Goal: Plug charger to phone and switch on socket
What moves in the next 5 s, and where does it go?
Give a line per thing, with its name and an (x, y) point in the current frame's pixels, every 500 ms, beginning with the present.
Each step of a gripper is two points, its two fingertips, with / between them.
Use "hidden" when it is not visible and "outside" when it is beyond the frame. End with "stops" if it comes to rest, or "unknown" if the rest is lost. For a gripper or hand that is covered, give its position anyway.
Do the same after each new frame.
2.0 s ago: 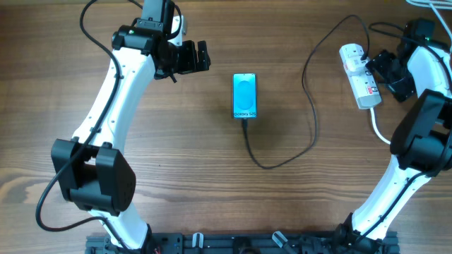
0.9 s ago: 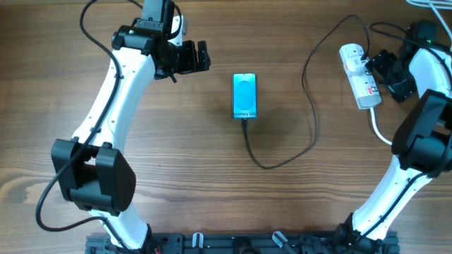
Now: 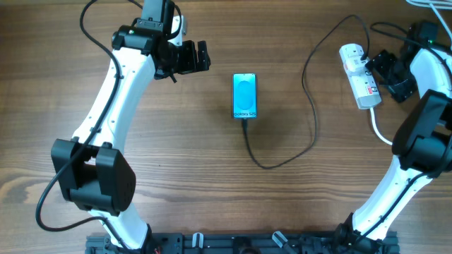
robot's right gripper: (370, 72)/(392, 95) (369, 72)/(392, 94) (367, 73)/(390, 95) (362, 76)/(385, 98) (371, 60)/(398, 86) (367, 90)/(397, 117) (364, 128)/(395, 153) (363, 139)/(395, 164) (363, 140)/(394, 164) (361, 136)/(395, 157) (329, 132)/(365, 128)

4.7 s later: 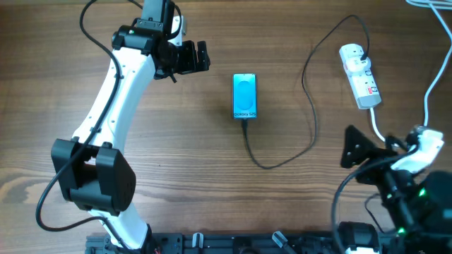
robot's left gripper: (176, 69)/(209, 63) (176, 69)/(209, 63) (176, 69)/(209, 63) (176, 69)/(209, 63) (176, 69)/(209, 63) (176, 69)/(209, 63) (176, 69)/(209, 63) (176, 69)/(209, 63) (176, 69)/(209, 63) (163, 66)/(197, 63) (140, 59)/(180, 56)
robot's right gripper: (348, 127)/(386, 134) (324, 133)/(361, 124) (308, 138)/(347, 121) (302, 140)/(341, 123) (311, 135)/(350, 126) (315, 134)/(354, 127) stops

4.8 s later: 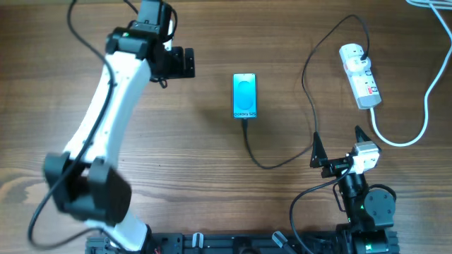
robot's left gripper: (153, 70)/(189, 68) (127, 96)/(166, 91) (112, 135)/(149, 126) (132, 118)/(166, 118) (124, 129)/(159, 128) (121, 134)/(157, 134) (119, 134)/(156, 133) (115, 136)/(153, 133) (106, 137)/(145, 133) (99, 140)/(138, 132) (103, 138)/(142, 132)

